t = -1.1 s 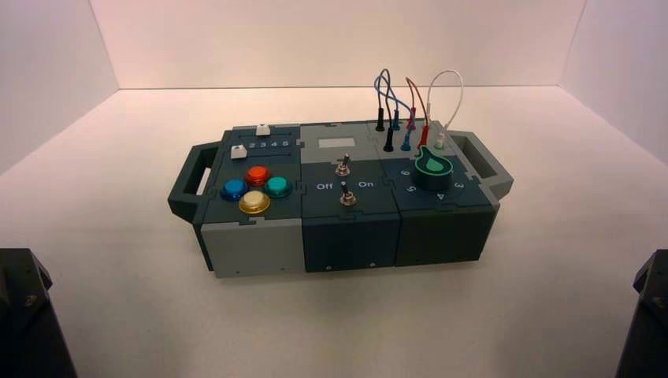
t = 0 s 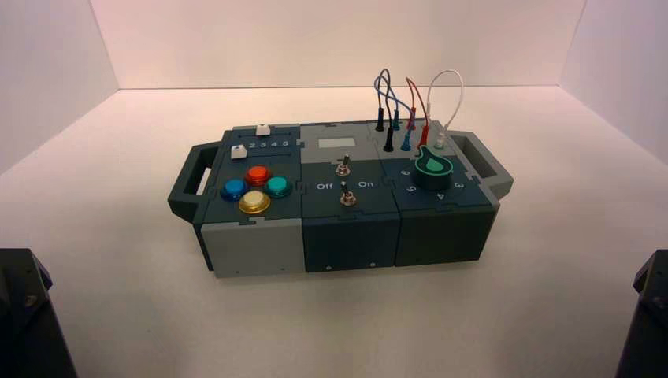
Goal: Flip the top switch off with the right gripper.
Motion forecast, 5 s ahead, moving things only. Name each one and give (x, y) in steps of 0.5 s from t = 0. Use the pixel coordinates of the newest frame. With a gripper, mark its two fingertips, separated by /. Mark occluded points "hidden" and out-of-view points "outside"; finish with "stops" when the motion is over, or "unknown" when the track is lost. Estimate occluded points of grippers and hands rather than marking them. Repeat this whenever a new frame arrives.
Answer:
robot's left gripper: outside outside (130, 40)/(131, 40) (155, 110)/(156, 110) (184, 154)/(184, 154) (205, 172)/(206, 172) (207, 182)/(207, 182) stops
robot's right gripper: outside outside (459, 18)/(460, 18) (422, 74)/(423, 74) (419, 99)/(420, 99) (411, 115)/(412, 115) (396, 124)/(397, 124) (372, 152)/(373, 152) (367, 159)/(368, 159) (354, 166)/(354, 166) (337, 165)/(337, 165)

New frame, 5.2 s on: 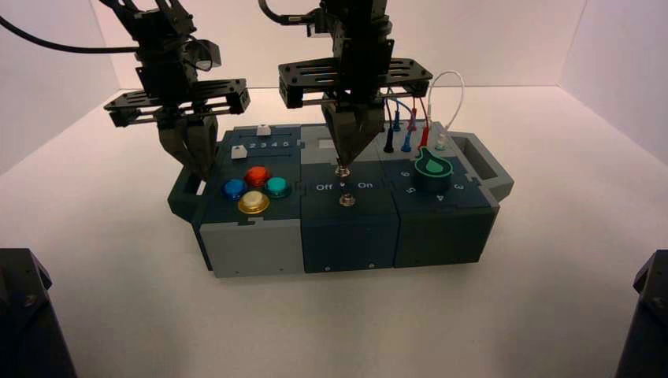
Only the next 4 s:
robot's right gripper: (336, 165)/(336, 165) (327, 151)/(328, 151) (340, 144)/(341, 144) (360, 161)/(361, 160) (342, 170)/(343, 170) (345, 161)/(345, 161) (350, 167)/(350, 167) (341, 167)/(341, 167) (324, 145)/(325, 145)

